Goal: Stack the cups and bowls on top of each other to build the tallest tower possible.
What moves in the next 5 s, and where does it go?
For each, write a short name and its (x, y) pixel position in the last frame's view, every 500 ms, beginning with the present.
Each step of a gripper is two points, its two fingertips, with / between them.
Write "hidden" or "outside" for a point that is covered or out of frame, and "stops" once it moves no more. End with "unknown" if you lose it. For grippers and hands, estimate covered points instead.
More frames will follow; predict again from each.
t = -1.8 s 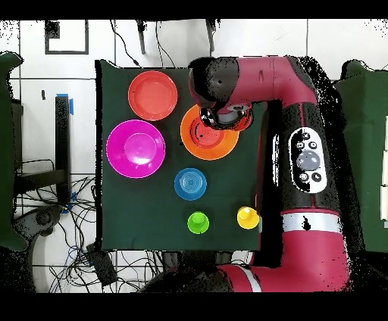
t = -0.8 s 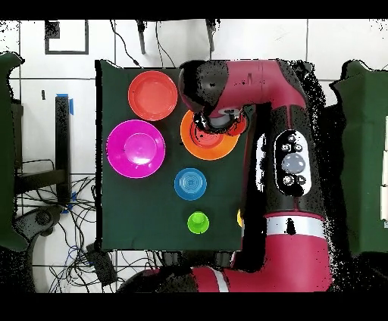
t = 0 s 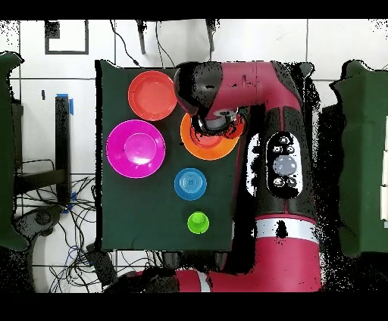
small red cup: (230, 126) (232, 127) (228, 125) (218, 121) (220, 118) (221, 115) (221, 113) (217, 114) (211, 113) stops
gripper: (220, 130)/(220, 130) (221, 131)/(221, 131) (219, 129)/(219, 129) (208, 126)/(208, 126) (208, 123)/(208, 123) (212, 119)/(212, 119) (212, 118)/(212, 118) (206, 118)/(206, 118) (200, 118)/(200, 118) (200, 118)/(200, 118) (203, 119)/(203, 119)

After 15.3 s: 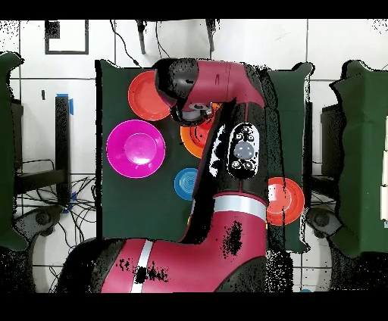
gripper: (197, 121)/(197, 121) (198, 121)/(198, 121) (198, 121)/(198, 121) (198, 122)/(198, 122) (198, 124)/(198, 124) (198, 127)/(198, 127) (192, 128)/(205, 126) (192, 128)/(205, 126) (192, 127)/(205, 125) (193, 121)/(206, 119) (192, 120)/(205, 118)

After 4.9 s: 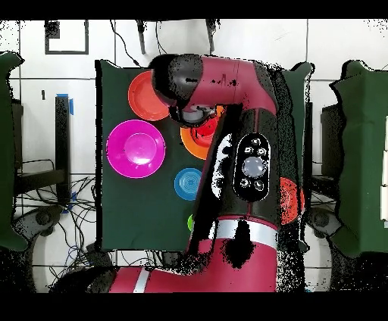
gripper: (192, 119)/(206, 118) (191, 122)/(204, 120) (195, 125)/(209, 124) (206, 126)/(220, 125) (217, 127)/(231, 127) (229, 130)/(242, 130) (242, 131)/(256, 132) (250, 129)/(264, 129) (251, 122)/(265, 122) (247, 116)/(260, 116) (243, 117)/(256, 117)

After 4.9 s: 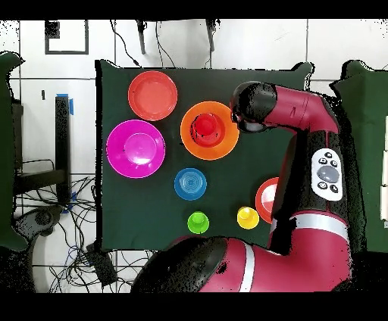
gripper: (244, 116)/(257, 116) (241, 120)/(254, 120) (243, 122)/(256, 121) (245, 124)/(257, 124) (249, 139)/(261, 138) (264, 156)/(277, 157) (269, 174)/(281, 175) (263, 181)/(275, 181) (262, 179)/(273, 180) (262, 176)/(274, 177) (259, 178)/(270, 178)

